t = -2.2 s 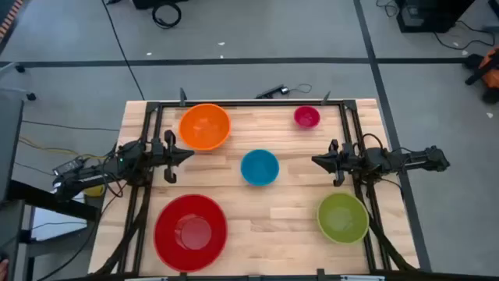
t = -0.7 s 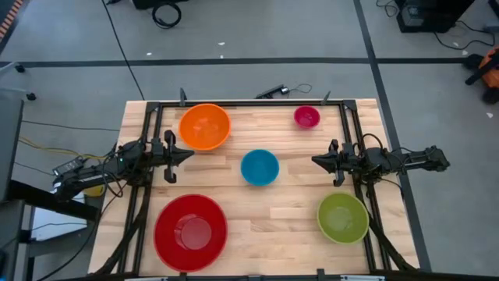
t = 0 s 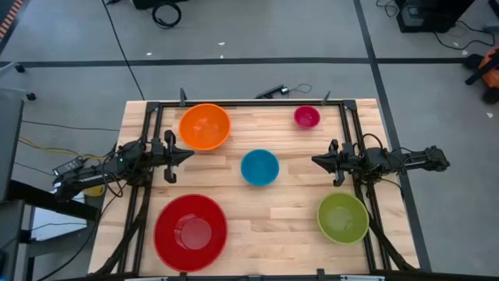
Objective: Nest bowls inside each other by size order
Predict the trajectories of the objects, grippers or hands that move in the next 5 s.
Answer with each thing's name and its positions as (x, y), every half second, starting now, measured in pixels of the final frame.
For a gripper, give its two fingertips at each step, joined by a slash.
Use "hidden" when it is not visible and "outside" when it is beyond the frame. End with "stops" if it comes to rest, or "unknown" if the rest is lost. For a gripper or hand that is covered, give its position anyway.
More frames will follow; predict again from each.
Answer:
orange bowl: (204, 126) (204, 126) (204, 126) (204, 126) (204, 126) (204, 126) (204, 126) (207, 125) (207, 132) (204, 152) (195, 209)
robot's left gripper: (194, 153)/(194, 153) (194, 153)/(194, 153) (191, 148)/(191, 148) (186, 137)/(186, 137) (200, 152)/(200, 152) (199, 142)/(200, 145) (198, 140)/(200, 145) (198, 139)/(200, 143) (196, 133)/(196, 139) (173, 112)/(175, 119) (178, 117)/(180, 124)
robot's right gripper: (312, 159)/(312, 158) (312, 159)/(312, 158) (323, 144)/(322, 143) (317, 136)/(317, 136) (284, 140)/(284, 140) (249, 124)/(253, 123) (234, 111)/(241, 111) (227, 125)/(234, 124) (231, 130)/(232, 130) (218, 136)/(219, 136) (200, 191)/(200, 190)

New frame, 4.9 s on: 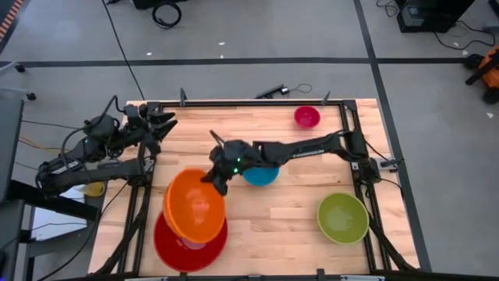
orange bowl: (194, 206) (197, 223) (199, 227) (200, 223) (200, 225) (200, 228) stops
green bowl: (343, 218) (343, 218) (343, 218) (343, 218) (343, 218) (343, 218) (343, 218) (338, 215) (314, 200) (289, 185) (263, 167)
robot's left gripper: (176, 114)/(178, 121) (182, 123)/(184, 128) (182, 123)/(184, 127) (192, 130)/(195, 134) (203, 138)/(207, 142) (200, 139)/(205, 143) (198, 141)/(203, 145) (200, 149)/(205, 154) (200, 153)/(205, 158) (208, 147)/(211, 153) (213, 147)/(214, 156)
robot's right gripper: (201, 182)/(201, 181) (204, 198)/(205, 196) (205, 202)/(207, 195) (230, 169)/(235, 160) (217, 214)/(217, 205) (264, 190)/(266, 180) (323, 197)/(323, 187) (338, 202)/(338, 192) (331, 205)/(331, 204) (308, 177)/(308, 177) (279, 149)/(279, 148)

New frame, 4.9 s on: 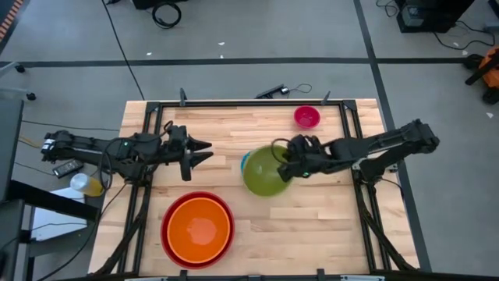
red bowl: (197, 230) (197, 230) (197, 230) (197, 230) (197, 230) (197, 230) (197, 230) (197, 231) (198, 233) (198, 239) (198, 242)
orange bowl: (199, 230) (199, 230) (199, 230) (199, 230) (199, 230) (199, 230) (200, 229) (200, 229) (200, 232) (199, 237) (198, 240)
green bowl: (267, 170) (243, 152) (231, 148) (216, 165) (198, 201) (200, 221) (200, 223) (200, 223) (201, 225) (199, 233) (198, 241)
robot's left gripper: (212, 145)/(213, 153) (220, 142)/(225, 153) (220, 136)/(223, 140) (206, 148)/(207, 150) (202, 188)/(202, 189) (207, 198)/(207, 204) (202, 197)/(203, 213) (198, 187)/(201, 202) (196, 193)/(200, 209) (200, 194)/(205, 205) (198, 188)/(202, 195)
robot's right gripper: (284, 154)/(284, 154) (264, 139)/(264, 138) (252, 137)/(254, 135) (238, 155)/(247, 146) (245, 151)/(254, 141) (268, 160)/(278, 152) (274, 164)/(284, 157) (272, 162)/(279, 158) stops

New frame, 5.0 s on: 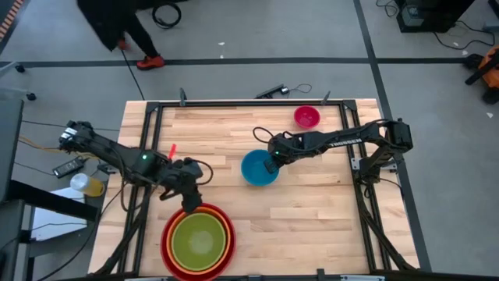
blue bowl: (260, 167) (257, 176) (260, 175) (258, 179) (250, 173) (244, 171) (211, 203) (196, 231) (199, 238) (200, 240) (200, 242)
robot's left gripper: (198, 188)/(202, 195) (197, 181)/(201, 187) (212, 163)/(217, 170) (213, 164)/(217, 170) (227, 164)/(232, 172) (235, 157)/(240, 164) (211, 185)/(211, 185) (202, 218)/(202, 220) (197, 220)/(197, 233) (201, 213)/(201, 223) (194, 223)/(194, 230)
robot's right gripper: (273, 161)/(276, 159) (268, 161)/(268, 161) (265, 155)/(268, 152) (264, 171)/(271, 165) (262, 158)/(262, 157) (256, 155)/(257, 153) (254, 147)/(258, 143) (270, 140)/(277, 136) (277, 140)/(284, 135) (297, 126)/(304, 121) (299, 128)/(305, 123)

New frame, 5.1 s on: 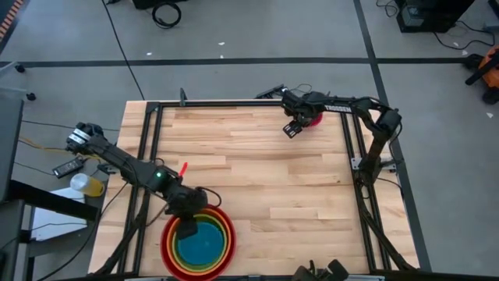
red bowl: (198, 242) (198, 242) (198, 242) (198, 242) (198, 242) (198, 242) (198, 242) (191, 226) (187, 218) stops
orange bowl: (198, 240) (198, 240) (198, 240) (198, 240) (198, 240) (198, 240) (198, 240) (191, 225) (187, 216) stops
green bowl: (198, 241) (198, 241) (198, 241) (198, 241) (198, 241) (198, 241) (198, 241) (191, 226) (188, 217) stops
blue bowl: (200, 243) (199, 240) (199, 240) (199, 240) (199, 240) (199, 240) (199, 240) (192, 226) (188, 216) stops
small pink bowl: (310, 116) (302, 124) (258, 153) (218, 196) (203, 229) (199, 241) (198, 241) (192, 227) (187, 217) stops
robot's left gripper: (194, 224)/(195, 231) (188, 206)/(189, 214) (188, 169)/(193, 176) (190, 159)/(195, 164) (189, 160)/(195, 165) (192, 168)/(198, 173) (191, 214)/(196, 220) (180, 197)/(186, 203) (192, 182)/(198, 188) (209, 137)/(210, 139) (209, 131)/(209, 131)
robot's right gripper: (297, 129)/(303, 124) (297, 130)/(298, 130) (258, 159)/(258, 159) (228, 204)/(227, 204) (214, 233)/(213, 232) (216, 225)/(214, 211) (248, 178)/(251, 166) (276, 170)/(281, 161) (276, 174)/(280, 166) (278, 170)/(278, 169) (306, 157)/(306, 157)

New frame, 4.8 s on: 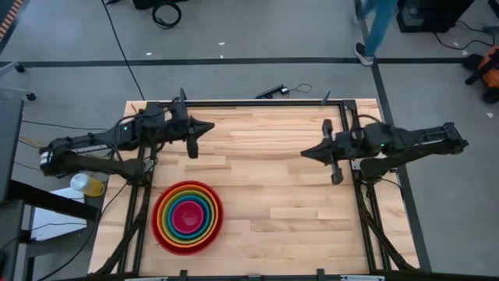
robot's left gripper: (214, 125)/(214, 125) (201, 149)/(201, 149) (195, 157)/(195, 157) (194, 157)/(194, 157) (188, 158)/(188, 158) (193, 156)/(193, 156) (195, 158)/(195, 158) stops
robot's right gripper: (300, 155)/(300, 155) (300, 162)/(300, 162) (303, 174)/(303, 174) (305, 167)/(305, 167) (314, 160)/(314, 160) (310, 162)/(310, 162) (308, 162)/(308, 162) (311, 162)/(311, 162) (322, 164)/(322, 164) (318, 164)/(318, 164) (318, 162)/(317, 161)

